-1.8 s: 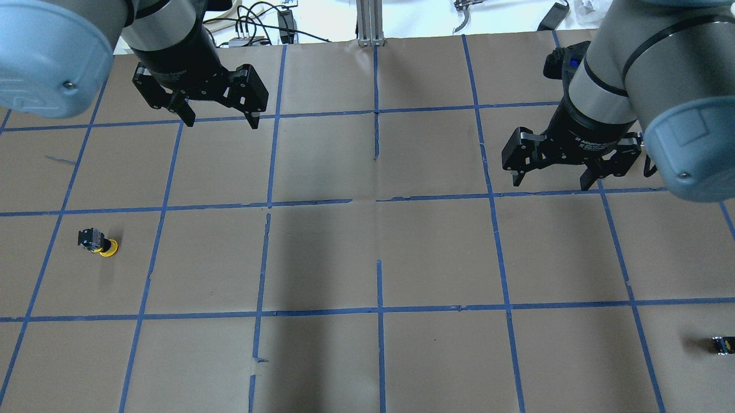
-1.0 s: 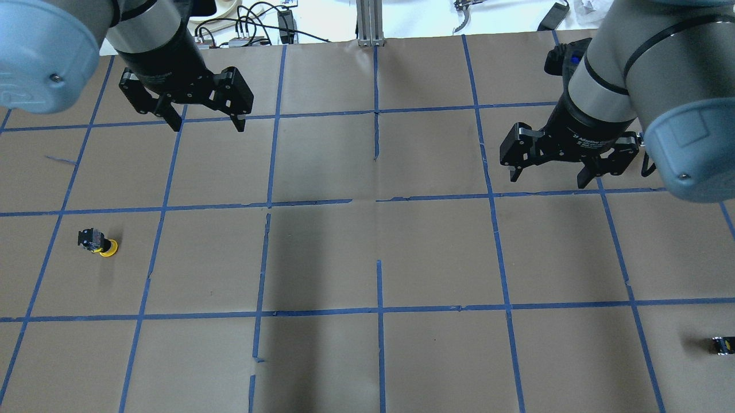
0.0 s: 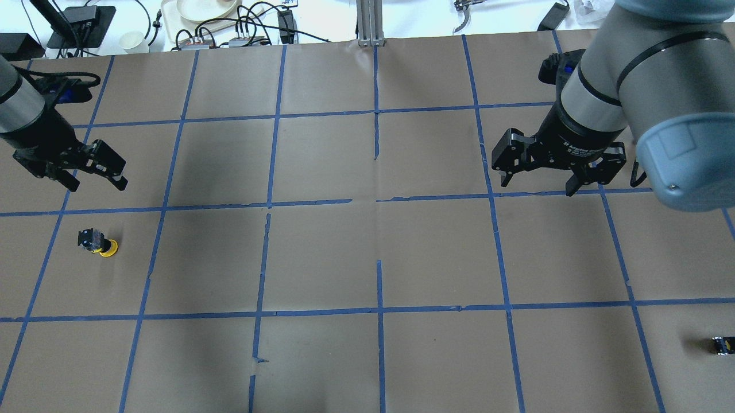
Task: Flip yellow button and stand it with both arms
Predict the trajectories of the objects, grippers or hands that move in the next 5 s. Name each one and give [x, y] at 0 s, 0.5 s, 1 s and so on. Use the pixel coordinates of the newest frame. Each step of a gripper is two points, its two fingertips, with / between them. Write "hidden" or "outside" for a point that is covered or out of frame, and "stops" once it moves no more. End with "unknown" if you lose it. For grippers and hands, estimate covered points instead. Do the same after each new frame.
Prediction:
yellow push button: [98, 243] [98, 243] [98, 243] [98, 243] [98, 243] [98, 243] [127, 238] [206, 214] [299, 178] [359, 151] [392, 139]
robot's left gripper: [80, 188]/[124, 187] [61, 209]/[100, 211] [63, 219]/[101, 220] [75, 228]/[110, 228] [85, 233]/[101, 233] [84, 233]/[98, 233] [108, 228]/[120, 227] [182, 207]/[191, 203] [282, 175]/[288, 167] [341, 150]/[345, 139] [382, 139]/[384, 127]
robot's right gripper: [507, 182]/[567, 191] [507, 174]/[567, 181] [490, 156]/[546, 165] [479, 138]/[530, 145] [475, 103]/[525, 109] [475, 87]/[527, 92] [495, 113]/[552, 116] [496, 135]/[554, 137] [499, 132]/[556, 139] [507, 105]/[561, 126] [477, 60]/[520, 102]

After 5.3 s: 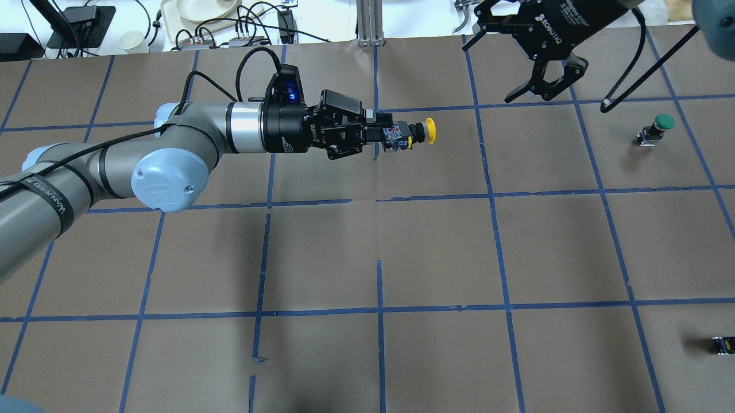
yellow push button: [409, 134] [421, 118] [427, 108] [431, 98] [438, 99] [438, 99] [445, 93] [457, 82] [524, 97] [614, 124] [680, 152]
robot's left gripper: [397, 132]/[398, 119] [405, 120]/[405, 106] [407, 112]/[406, 96] [413, 101]/[411, 85] [419, 102]/[417, 86] [420, 103]/[418, 87] [420, 103]/[419, 86] [414, 114]/[409, 73] [410, 113]/[408, 66] [396, 116]/[411, 75] [383, 106]/[407, 68]
robot's right gripper: [464, 55]/[501, 103] [458, 64]/[491, 116] [454, 77]/[488, 131] [445, 74]/[477, 128] [437, 64]/[466, 120] [445, 80]/[468, 121] [447, 87]/[461, 112] [457, 76]/[471, 101] [537, 69]/[552, 91] [631, 109]/[653, 117] [701, 143]/[721, 138]

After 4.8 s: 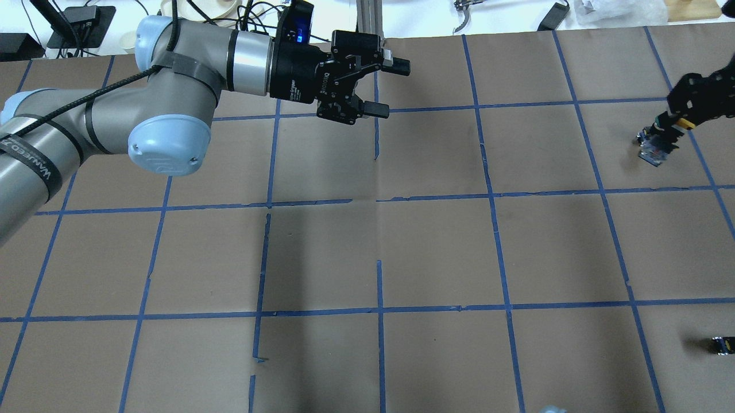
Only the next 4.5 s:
yellow push button: [663, 139] [701, 167] [685, 189] [684, 203] [692, 215] [686, 221] stops
robot's left gripper: [389, 109]/[409, 70] [369, 104]/[399, 68] [331, 120]/[371, 91] [264, 131]/[314, 116] [231, 133]/[284, 128] [225, 133]/[279, 129] [198, 144]/[255, 142] [184, 165]/[242, 162] stops
robot's right gripper: [676, 126]/[697, 126] [709, 158]/[728, 148] [688, 178]/[705, 166] [684, 194]/[700, 183] [695, 207]/[712, 196] [688, 214]/[706, 203] [691, 217]/[730, 199] [702, 187]/outside [671, 134]/[730, 135] [553, 146]/[619, 151]

